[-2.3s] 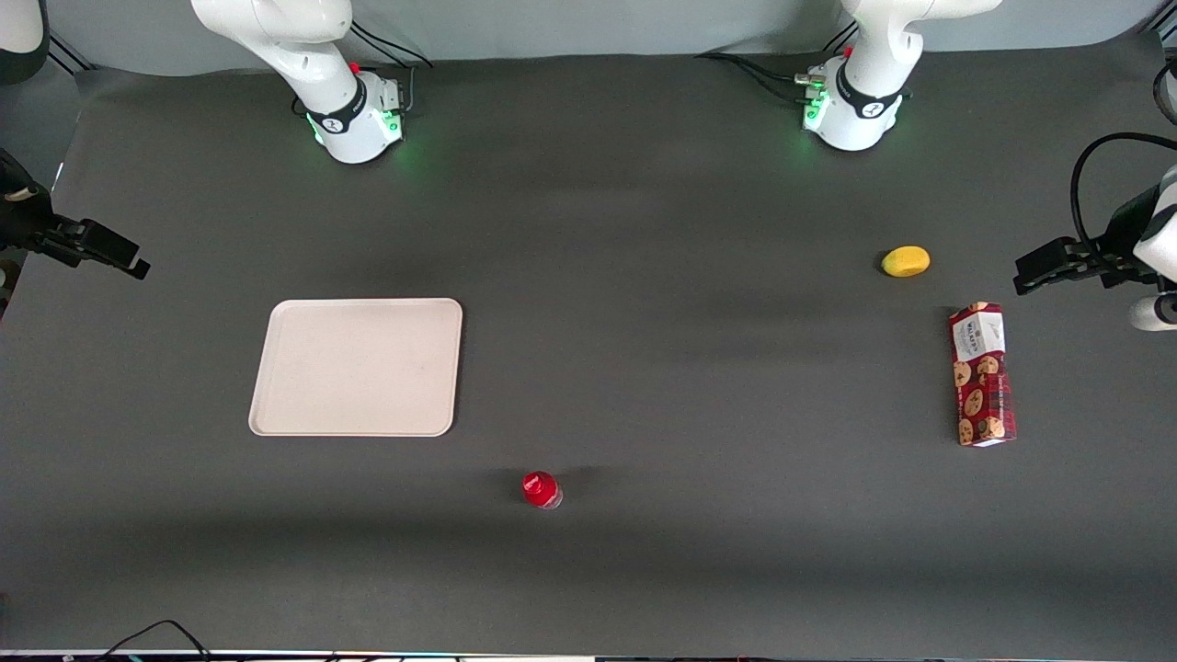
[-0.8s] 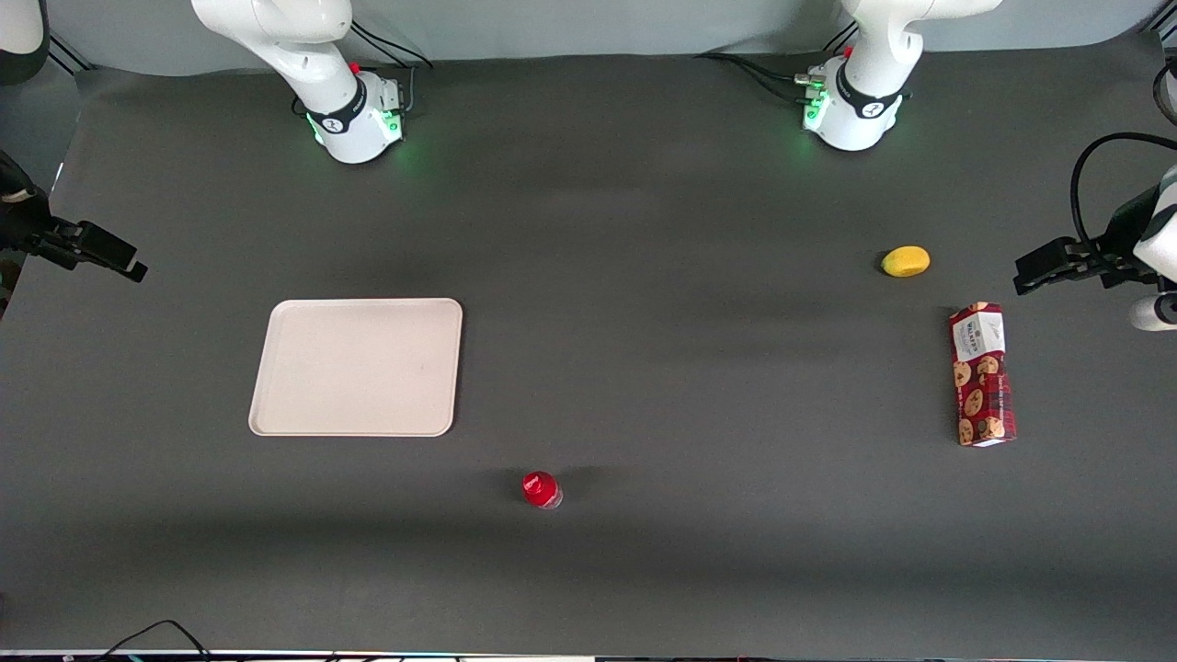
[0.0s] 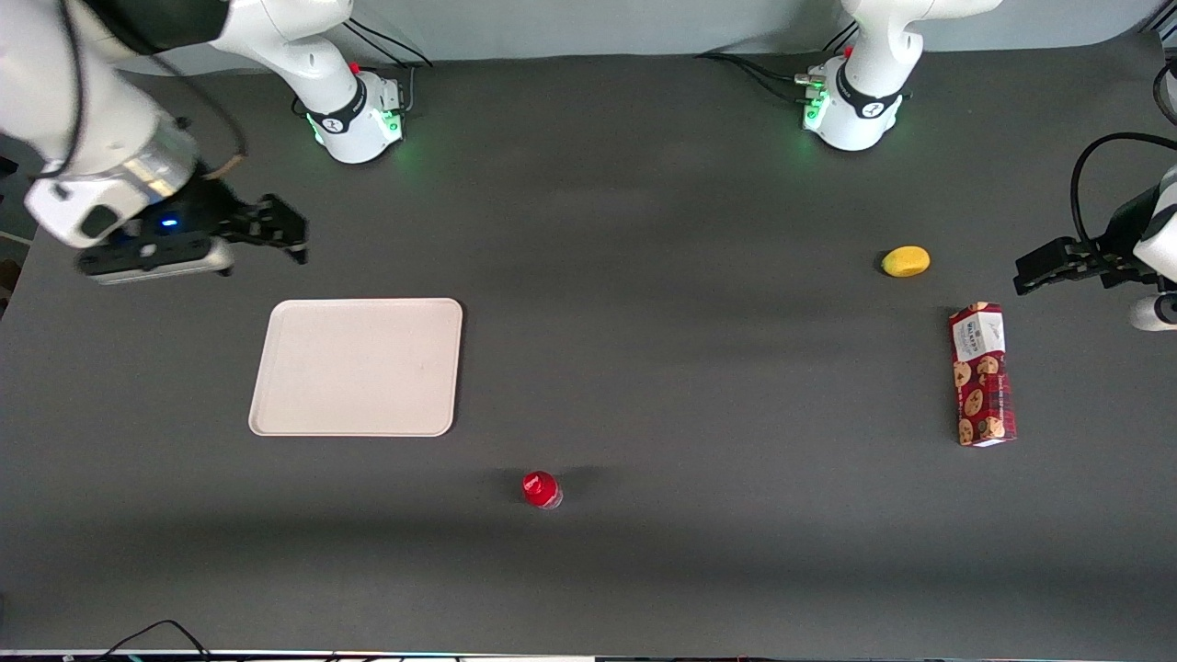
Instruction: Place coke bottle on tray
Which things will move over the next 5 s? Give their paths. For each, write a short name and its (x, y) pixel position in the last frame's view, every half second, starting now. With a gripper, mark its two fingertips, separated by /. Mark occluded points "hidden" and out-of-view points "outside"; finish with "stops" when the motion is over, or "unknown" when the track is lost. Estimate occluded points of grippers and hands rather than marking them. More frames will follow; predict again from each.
gripper: (229, 270)/(298, 260) (394, 315)/(464, 303) (476, 410)/(539, 400) (488, 443)/(545, 436) (496, 450)/(552, 442) (498, 449)/(553, 442) (487, 463)/(543, 455) (496, 485)/(554, 473) (507, 491)/(562, 479) (519, 494)/(554, 485) (526, 495)/(547, 489)

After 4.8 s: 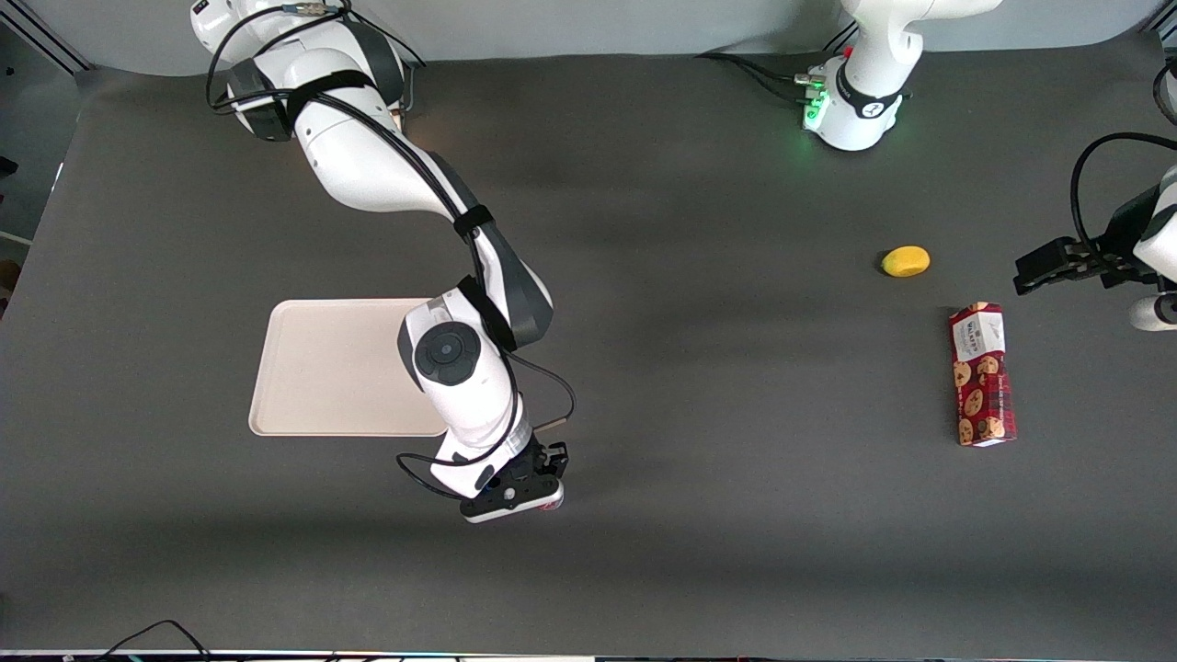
red coke bottle: (541, 489) (526, 470) (490, 414) (433, 361) (342, 381) (269, 382) (243, 390) (249, 391) stops
gripper: (526, 495)/(547, 489) (518, 487)/(538, 481) (470, 416)/(494, 409) (421, 352)/(448, 344) (302, 396)/(327, 390) (250, 384)/(273, 377) (217, 393)/(238, 385) (224, 393)/(245, 385) (230, 395)/(249, 388) (214, 402)/(261, 384) (185, 394)/(243, 378)

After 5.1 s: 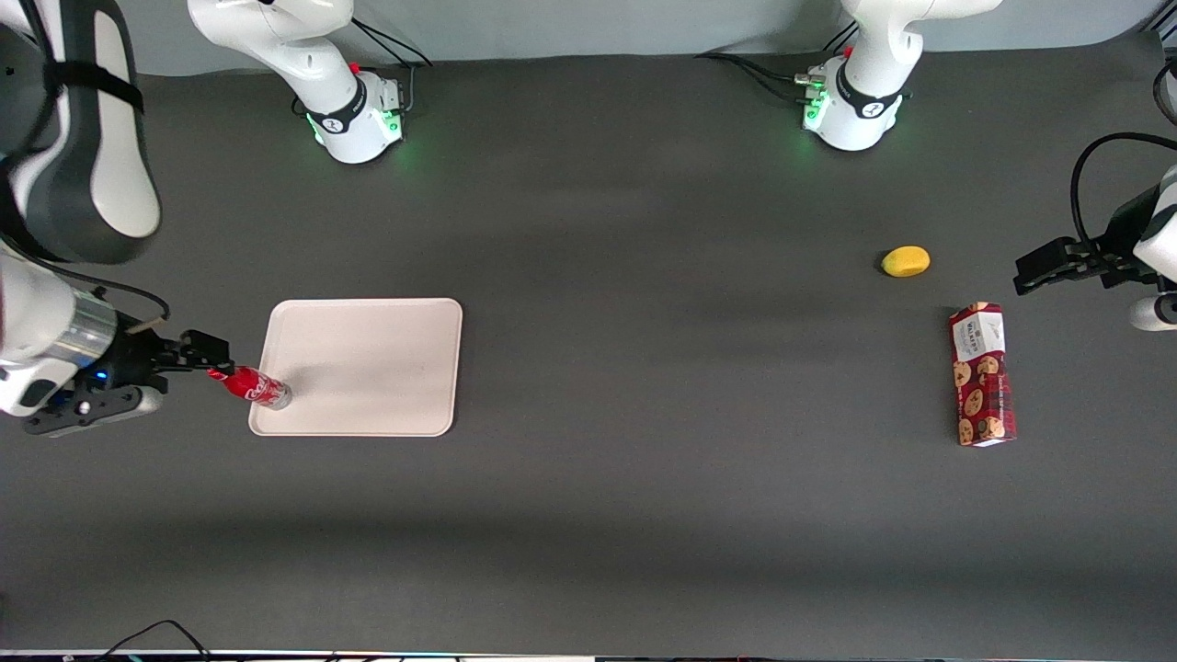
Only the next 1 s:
gripper: (168, 385)/(230, 369) (90, 330)/(163, 311) (108, 278)/(177, 266)

